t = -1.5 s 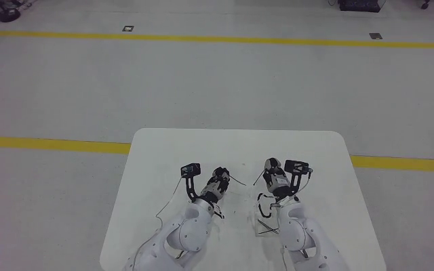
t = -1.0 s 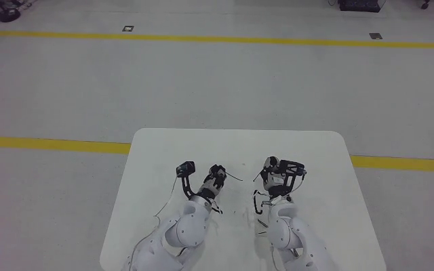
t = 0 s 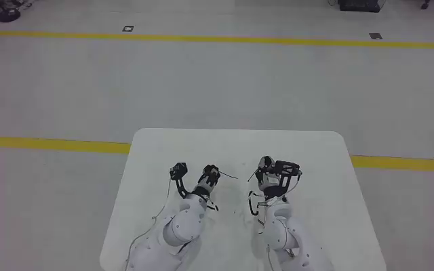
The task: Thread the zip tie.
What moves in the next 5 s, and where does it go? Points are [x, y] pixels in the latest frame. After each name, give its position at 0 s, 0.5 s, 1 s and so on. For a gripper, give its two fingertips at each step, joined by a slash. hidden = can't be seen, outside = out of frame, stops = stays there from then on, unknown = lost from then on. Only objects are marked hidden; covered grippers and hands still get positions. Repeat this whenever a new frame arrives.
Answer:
black zip tie: [256, 171] [255, 170] [253, 170] [251, 169] [248, 169] [245, 169] stops
right gripper: [263, 162]/[265, 162] [261, 162]/[263, 162] [259, 161]/[261, 161] [257, 161]/[259, 161] [254, 161]/[256, 161] [250, 161]/[252, 161] stops

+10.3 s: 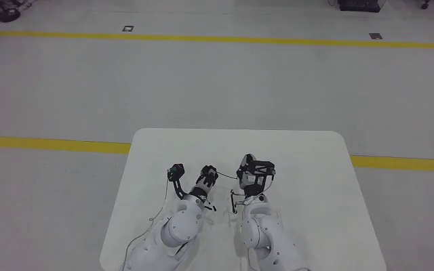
black zip tie: [223, 174] [223, 174] [226, 176] [228, 176] [227, 175] [227, 175] [229, 175] [230, 176] stops
left gripper: [212, 170]/[214, 172] [212, 170]/[214, 172] [216, 172]/[217, 174] [217, 172]/[219, 174] [217, 171]/[218, 173] [217, 170]/[218, 172] [218, 170]/[220, 172] [220, 170]/[221, 172] stops
right gripper: [245, 161]/[247, 161] [241, 161]/[243, 161] [245, 160]/[247, 160] [247, 160]/[249, 160] [247, 161]/[249, 161] [248, 161]/[251, 161] [250, 161]/[253, 161] [254, 161]/[256, 161] [257, 160]/[259, 160] stops

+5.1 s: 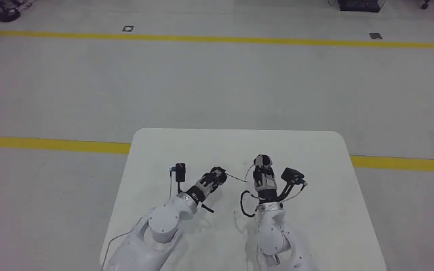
right gripper: [260, 160]/[262, 160] [256, 157]/[265, 161] [254, 157]/[270, 163] [262, 166]/[281, 171] [270, 176]/[292, 179] [275, 182]/[298, 184] [274, 182]/[297, 184] [269, 180]/[285, 185] [263, 182]/[273, 187] [259, 188]/[267, 191] [257, 187]/[262, 193]

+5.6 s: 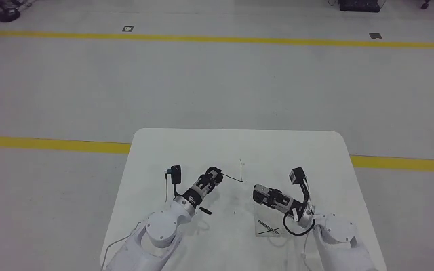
right gripper: [256, 187]/[256, 194] [256, 185]/[255, 193] [251, 183]/[251, 190] [247, 181]/[248, 188] [243, 179]/[245, 186] [244, 182]/[245, 188] [246, 181]/[248, 188] [245, 178]/[246, 186] [245, 181]/[246, 188] [243, 180]/[244, 186] [242, 179]/[243, 185]

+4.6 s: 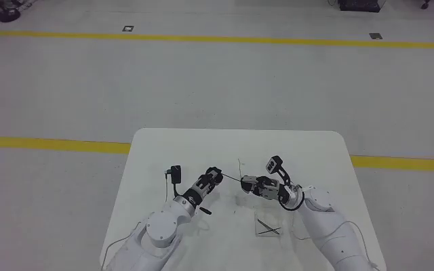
black zip tie: [231, 177] [231, 177] [231, 178] [232, 177] [232, 176] [236, 171] [239, 167] [247, 160] [259, 157] [260, 157] [255, 161]
black zip tie: [240, 170] [241, 170] [243, 172] [243, 172] [244, 171] [246, 167] [249, 164] [254, 159] [260, 157] [257, 160] [251, 165]
left gripper: [218, 171]/[219, 173] [218, 171]/[219, 173] [218, 171]/[219, 173] [218, 171]/[219, 173] [218, 171]/[219, 173] [218, 168]/[218, 178] [218, 164]/[216, 183] [219, 162]/[216, 186] [221, 163]/[219, 188] [219, 162]/[219, 190] [219, 157]/[223, 190]
right gripper: [242, 179]/[243, 185] [242, 179]/[243, 185] [242, 180]/[243, 182] [242, 180]/[244, 182] [243, 180]/[244, 182] [246, 176]/[247, 178] [249, 172]/[250, 174] [255, 166]/[256, 168] [265, 165]/[265, 167] [265, 165]/[266, 167] [262, 168]/[263, 170]

